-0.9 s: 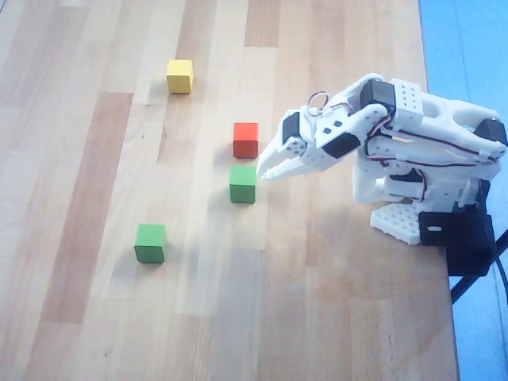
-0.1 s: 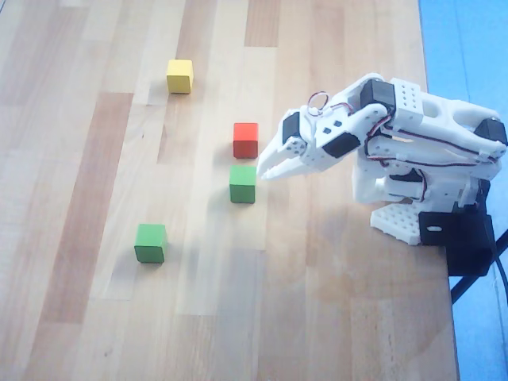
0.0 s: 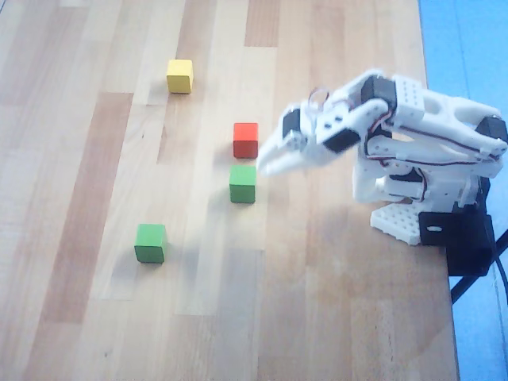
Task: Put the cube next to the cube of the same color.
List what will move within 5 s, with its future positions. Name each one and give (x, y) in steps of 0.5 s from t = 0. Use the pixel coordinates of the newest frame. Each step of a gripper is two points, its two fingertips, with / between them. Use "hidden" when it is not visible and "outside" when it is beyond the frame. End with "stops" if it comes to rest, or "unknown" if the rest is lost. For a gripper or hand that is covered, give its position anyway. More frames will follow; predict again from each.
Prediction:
green cube: (243, 184) (243, 184) (243, 184) (243, 184) (246, 183) (225, 180) (190, 176) (169, 198) (163, 210) (156, 199) (157, 202)
white robot gripper: (258, 170)/(262, 175) (260, 136)/(271, 138) (220, 141)/(273, 144) (209, 167)/(264, 172) (222, 179)/(263, 181) (208, 179)/(242, 180) (172, 174)/(207, 177) (151, 197)/(186, 200) (144, 211)/(179, 212) (138, 199)/(173, 201) (138, 203)/(173, 205)

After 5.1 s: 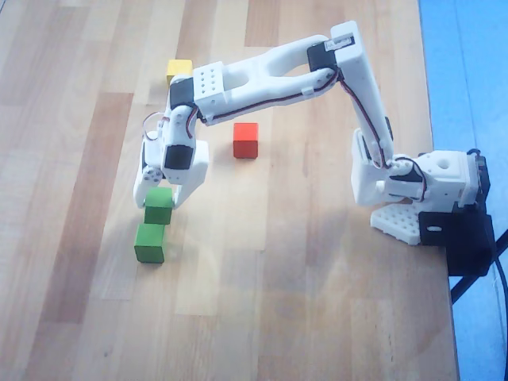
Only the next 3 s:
green cube: (158, 206) (158, 217) (153, 217) stops
white robot gripper: (140, 206)/(175, 208) (138, 219)/(174, 220) (95, 181)/(164, 197) (160, 119)/(190, 133) (238, 148)/(250, 155) (269, 160)/(274, 164) (269, 160)/(274, 164)

